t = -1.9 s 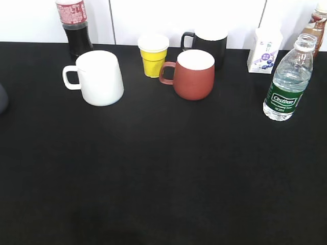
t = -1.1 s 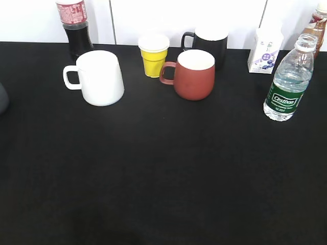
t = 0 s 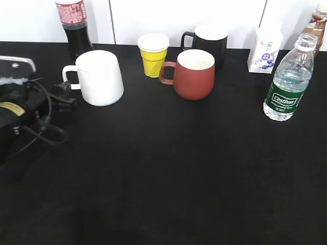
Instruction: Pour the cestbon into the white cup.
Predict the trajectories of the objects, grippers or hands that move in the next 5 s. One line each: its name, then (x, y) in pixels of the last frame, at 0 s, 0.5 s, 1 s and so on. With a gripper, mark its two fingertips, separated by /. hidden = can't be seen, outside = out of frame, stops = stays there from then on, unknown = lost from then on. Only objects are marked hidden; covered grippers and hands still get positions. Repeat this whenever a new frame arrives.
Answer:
white mug: (97, 78) (96, 78) (98, 79) (112, 97) (116, 107) (116, 111) (117, 112) (179, 112) (205, 97) (213, 101) (217, 112)
green-labelled Cestbon water bottle: (289, 80) (289, 80) (289, 80) (289, 80) (289, 80) (289, 79) (293, 76) (299, 28) (286, 20) (281, 27) (281, 21)
robot's left gripper: (43, 85)/(66, 86) (60, 69)/(77, 72) (76, 64)/(79, 65) (99, 71)/(101, 72) (98, 75)/(102, 77) (98, 76)/(102, 78) (98, 76)/(102, 78) (150, 76)/(154, 80) (188, 48)/(192, 50) (195, 60)/(199, 62) (200, 65)/(204, 68)
robot's right gripper: outside outside outside outside outside (279, 107)/(309, 106) (269, 88)/(290, 86) (275, 39)/(298, 23) (252, 37)/(274, 6) (256, 38)/(270, 1) (260, 27)/outside

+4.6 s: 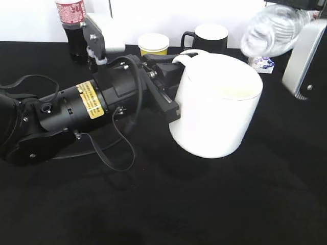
white mug: (214, 103) (217, 112) (217, 114) (206, 105) (155, 53) (135, 48) (123, 59) (112, 69) (109, 73) (109, 75) (109, 76)
green-labelled Cestbon water bottle: (281, 29) (281, 18) (283, 5) (282, 5) (274, 10) (273, 11) (273, 12) (273, 12) (272, 27) (270, 49) (268, 62)
robot's left gripper: (196, 60)/(199, 63) (201, 65)/(204, 68) (201, 66)/(204, 68) (200, 67)/(204, 70) (156, 23)/(160, 24) (57, 14)/(61, 15) (80, 48)/(83, 48) (89, 54)/(92, 54) (78, 79)/(87, 80) (44, 44)/(56, 48) (45, 47)/(58, 52)
robot's right gripper: (257, 38)/(269, 1) (263, 11)/outside outside outside (250, 3)/outside (254, 9)/(277, 5) (254, 9)/(277, 5) (254, 9)/(277, 5) (254, 9)/(277, 5) (254, 56)/(276, 52) (245, 81)/(268, 78)

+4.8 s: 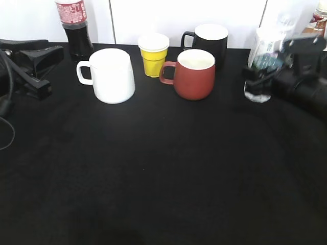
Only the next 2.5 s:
green-labelled Cestbon water bottle: (269, 60) (267, 64) (265, 69) stops
robot's left gripper: (45, 47)/(58, 52) (44, 53)/(57, 58) (0, 67)/(16, 69) outside stops
robot's right gripper: (247, 72)/(269, 69) (251, 87)/(280, 85) outside outside stops

